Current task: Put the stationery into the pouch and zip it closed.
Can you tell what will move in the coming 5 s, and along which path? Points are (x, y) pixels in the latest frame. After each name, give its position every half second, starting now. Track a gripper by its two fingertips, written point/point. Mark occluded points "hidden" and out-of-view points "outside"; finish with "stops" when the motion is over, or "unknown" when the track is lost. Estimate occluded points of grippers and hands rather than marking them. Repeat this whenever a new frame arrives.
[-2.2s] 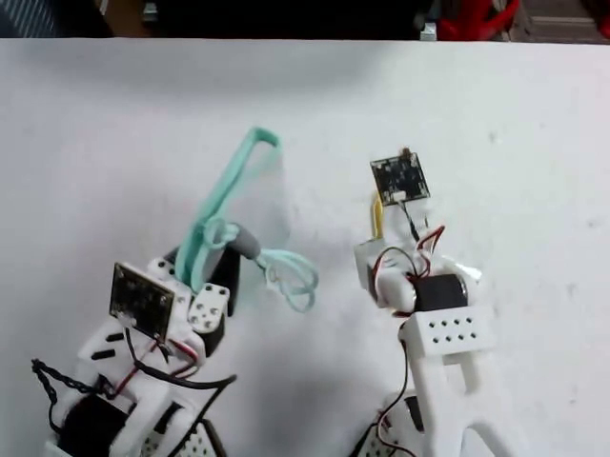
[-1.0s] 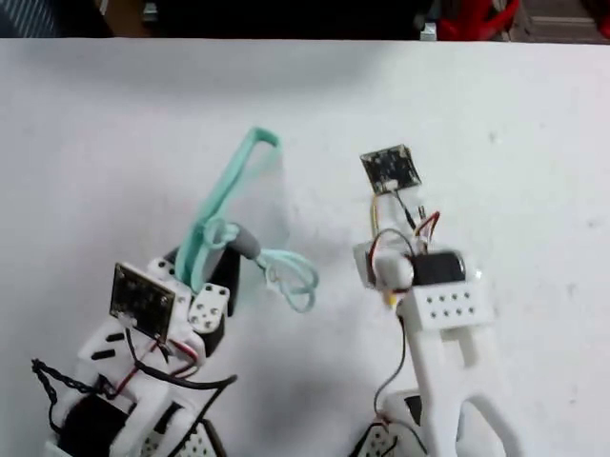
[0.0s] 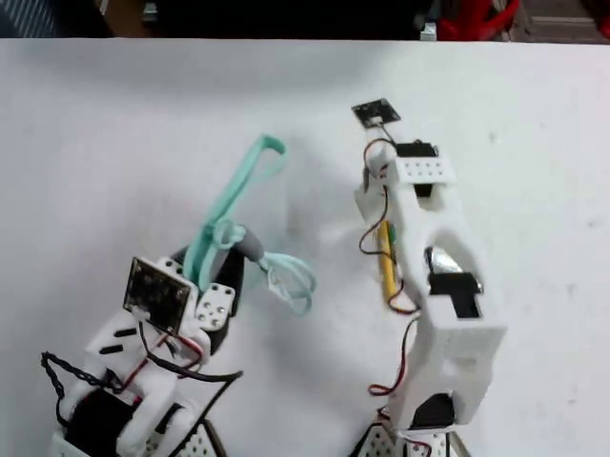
translucent pouch with teal zipper: (244, 218) (244, 218) (244, 218) (247, 220) (263, 229) (270, 233) (270, 233) (269, 234) (270, 233) (270, 233) (263, 228)
yellow pen: (383, 249) (384, 249) (391, 244) (393, 220) (388, 161) (378, 129) (349, 135) (302, 173) (299, 217) (301, 230) (294, 228)
left gripper: (213, 240)/(238, 244) (213, 240)/(238, 244) (213, 240)/(238, 244) (217, 241)/(242, 246) (235, 249)/(259, 259) (242, 252)/(266, 264) (242, 252)/(266, 264) (242, 252)/(266, 263) (243, 252)/(266, 261) (243, 251)/(266, 261) (234, 248)/(257, 254)
right gripper: (373, 215)/(396, 209) (375, 212)/(391, 209) (380, 205)/(391, 203) (380, 184)/(393, 180) (375, 135)/(393, 129) (385, 97)/(412, 95) (356, 96)/(381, 97) (287, 145)/(306, 136) (290, 155)/(324, 129) (348, 143)/(390, 118) (396, 201)/(431, 185)

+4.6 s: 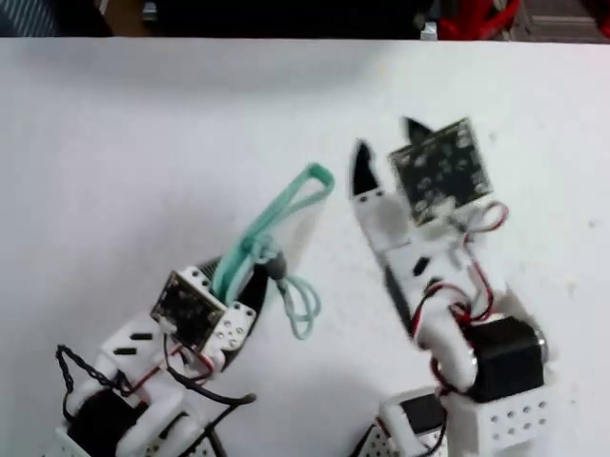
left gripper: (243, 251)/(266, 261) (232, 247)/(254, 252) stops
right gripper: (361, 140)/(404, 117) (404, 216)/(437, 202) (397, 231)/(423, 222) (395, 229)/(419, 223) (395, 236)/(422, 229) (402, 250)/(430, 247) (402, 250)/(430, 247) (407, 251)/(436, 249) (429, 246)/(457, 248) (451, 240)/(479, 247) (463, 230)/(491, 239)

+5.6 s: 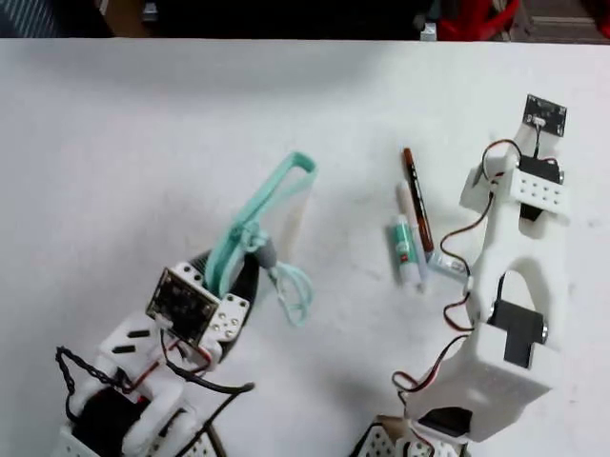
light blue and white eraser: (456, 269) (456, 269) (454, 271) (450, 278) (446, 283) (445, 284) hidden (449, 299) (451, 297) (456, 288) hidden
pale pink and blue pen: (414, 236) (414, 236) (414, 236) (413, 236) (413, 236) (414, 236) (414, 236) (413, 234) (409, 229) stops
right gripper: (469, 215)/(497, 224) (462, 241)/(486, 233) (458, 263)/(475, 244) (453, 275)/(469, 258) (443, 281)/(461, 266) (429, 288)/(450, 273) (426, 290)/(450, 279) (436, 290)/(459, 284) (439, 287)/(461, 281) (443, 275)/(465, 270) (466, 245)/(488, 244)

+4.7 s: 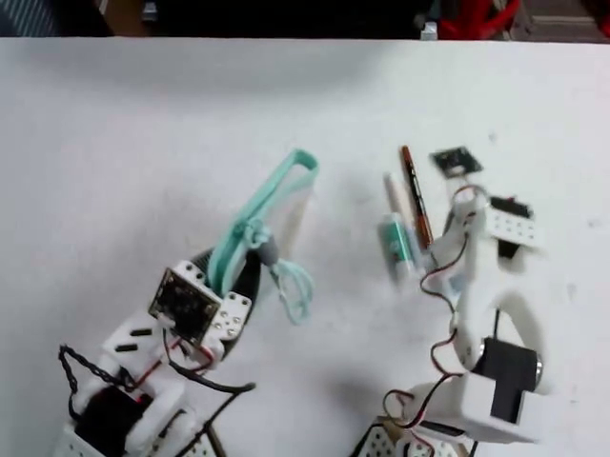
translucent pouch with teal zipper: (264, 224) (264, 224) (264, 224) (264, 224) (264, 224) (264, 224) (264, 224) (263, 224) (261, 222) (252, 224) (253, 223)
light blue and white eraser: (459, 284) hidden hidden (381, 169) (382, 156) (361, 154) (336, 148) (305, 147) (282, 141) (258, 154) hidden
left gripper: (234, 243)/(256, 248) (234, 243)/(256, 248) (234, 243)/(256, 248) (234, 243)/(256, 248) (234, 243)/(256, 248) (234, 243)/(256, 248) (234, 243)/(256, 248) (234, 243)/(256, 248) (233, 243)/(255, 247) (228, 242)/(274, 258) (222, 240)/(265, 257)
right gripper: (445, 268)/(467, 264) (479, 229)/(502, 230) (464, 222)/(487, 220) (393, 184)/(420, 180) (365, 153)/(395, 148) (344, 145)/(375, 138) (319, 141)/(349, 132) (289, 140)/(318, 129) (267, 135)/(294, 126) (243, 151)/(268, 140) (251, 172)/(295, 142)

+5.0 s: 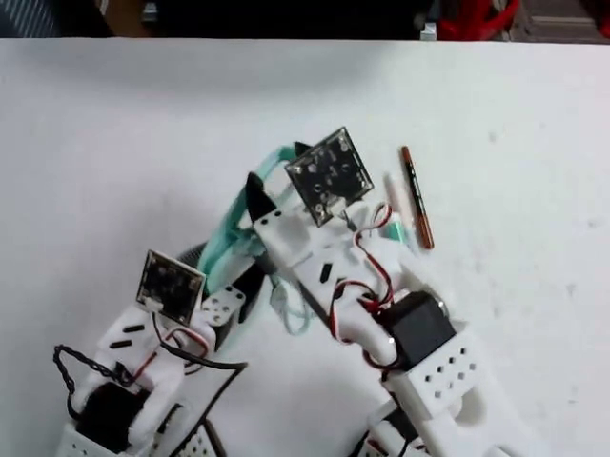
left gripper: (222, 240)/(265, 257) (216, 241)/(257, 255) (213, 242)/(251, 251) stops
right gripper: (251, 172)/(295, 142) (317, 131)/(376, 107) (403, 175)/(412, 173) (401, 192)/(411, 191) (398, 208)/(410, 208) (396, 218)/(406, 219) (396, 217)/(409, 217) (396, 217)/(419, 215) stops

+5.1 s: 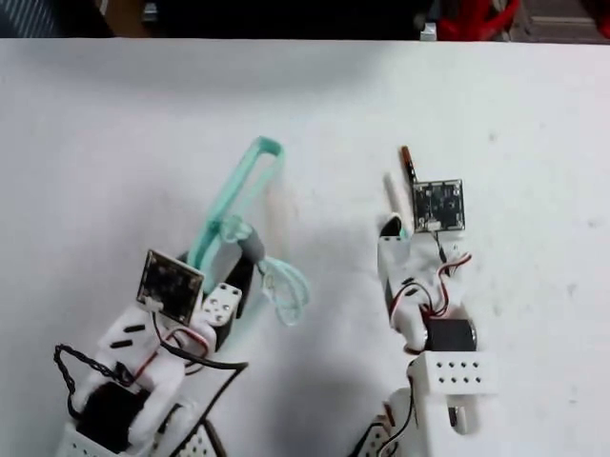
right gripper: (396, 216)/(419, 216) (396, 216)/(419, 216) (396, 216)/(419, 216) (396, 216)/(410, 217) (396, 216)/(412, 216) (396, 216)/(414, 216) (396, 216)/(406, 217) (396, 216)/(400, 217) stops

